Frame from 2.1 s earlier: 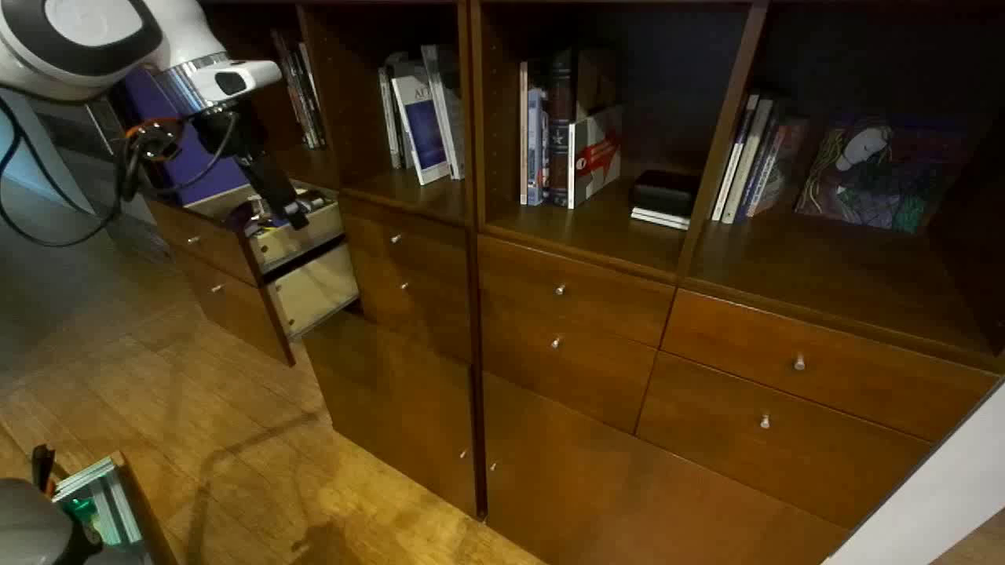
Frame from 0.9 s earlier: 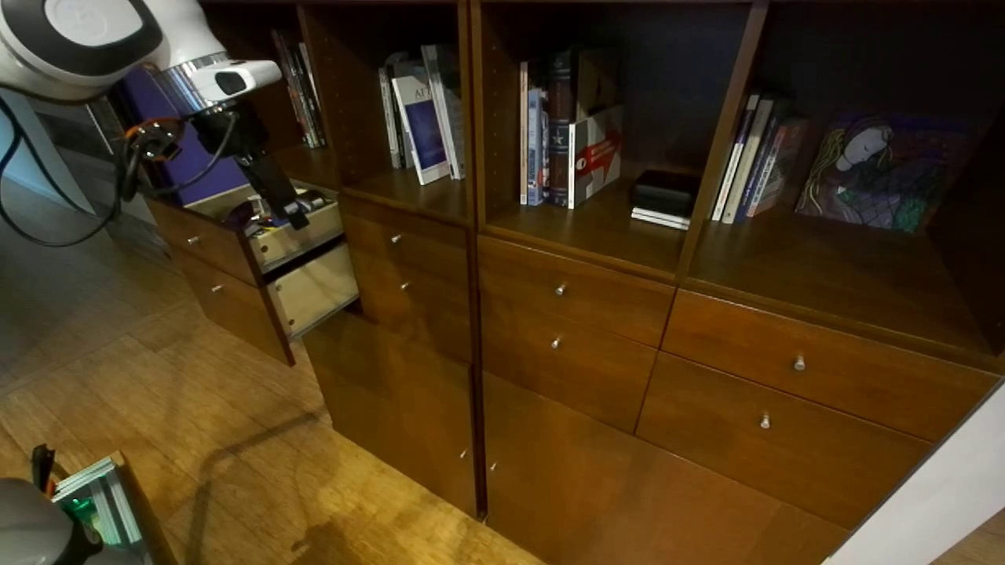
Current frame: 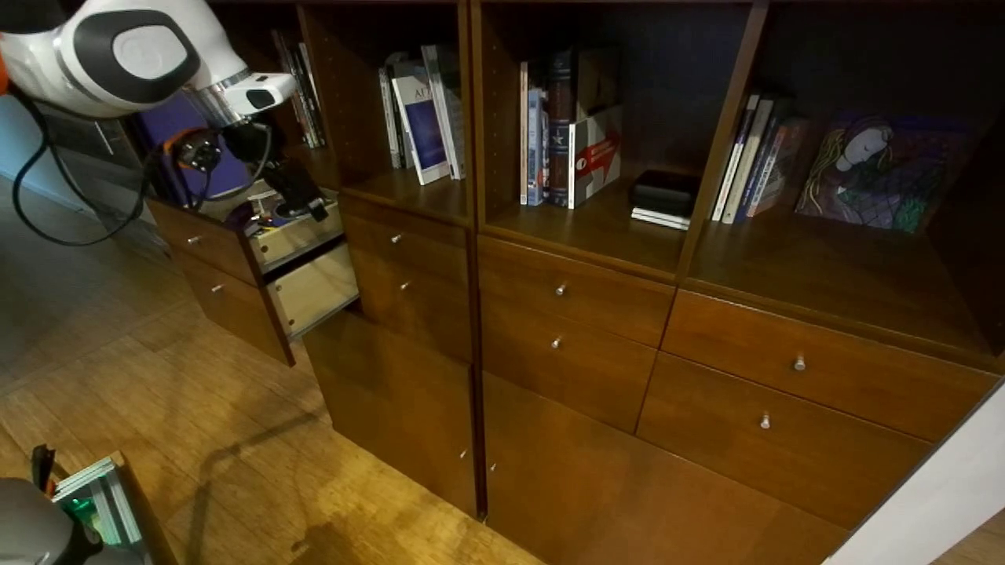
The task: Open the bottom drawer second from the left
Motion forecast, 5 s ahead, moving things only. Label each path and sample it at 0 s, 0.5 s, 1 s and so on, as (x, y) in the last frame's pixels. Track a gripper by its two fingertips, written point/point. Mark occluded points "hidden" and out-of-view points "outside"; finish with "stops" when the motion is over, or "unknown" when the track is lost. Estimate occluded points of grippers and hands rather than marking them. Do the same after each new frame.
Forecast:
wooden drawer with metal knob: (411, 300) (411, 300) (411, 300) (411, 300) (411, 300) (411, 300) (411, 300) (411, 300) (411, 300) (407, 306) (394, 315)
gripper: (322, 217)/(302, 208) (344, 246)/(320, 230) (371, 285)/(345, 269) (379, 291)/(351, 276) (386, 288)/(356, 277) (407, 292)/(376, 280) (411, 297)/(392, 289) (405, 295)/(400, 293) (405, 294)/(400, 292) (393, 302)/(388, 300) (364, 323)/(359, 321)

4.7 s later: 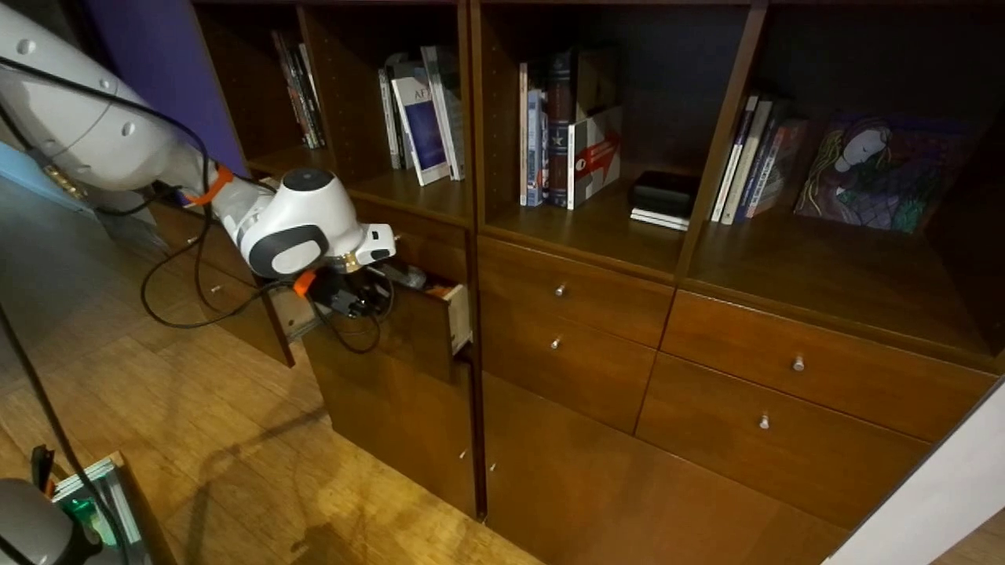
wooden drawer with metal knob: (400, 311) (389, 319) (383, 322) (383, 322) (383, 322) (383, 322) (383, 322) (383, 322) (380, 324) stops
gripper: (379, 312)/(375, 310) (354, 330)/(349, 328) (336, 350)/(327, 345) (318, 371)/(290, 357) (328, 333)/(292, 313) (358, 272)/(320, 257) (379, 276)/(342, 264) (376, 298)/(340, 286) (367, 310)/(331, 296) (350, 323)/(313, 306) (366, 300)/(331, 285)

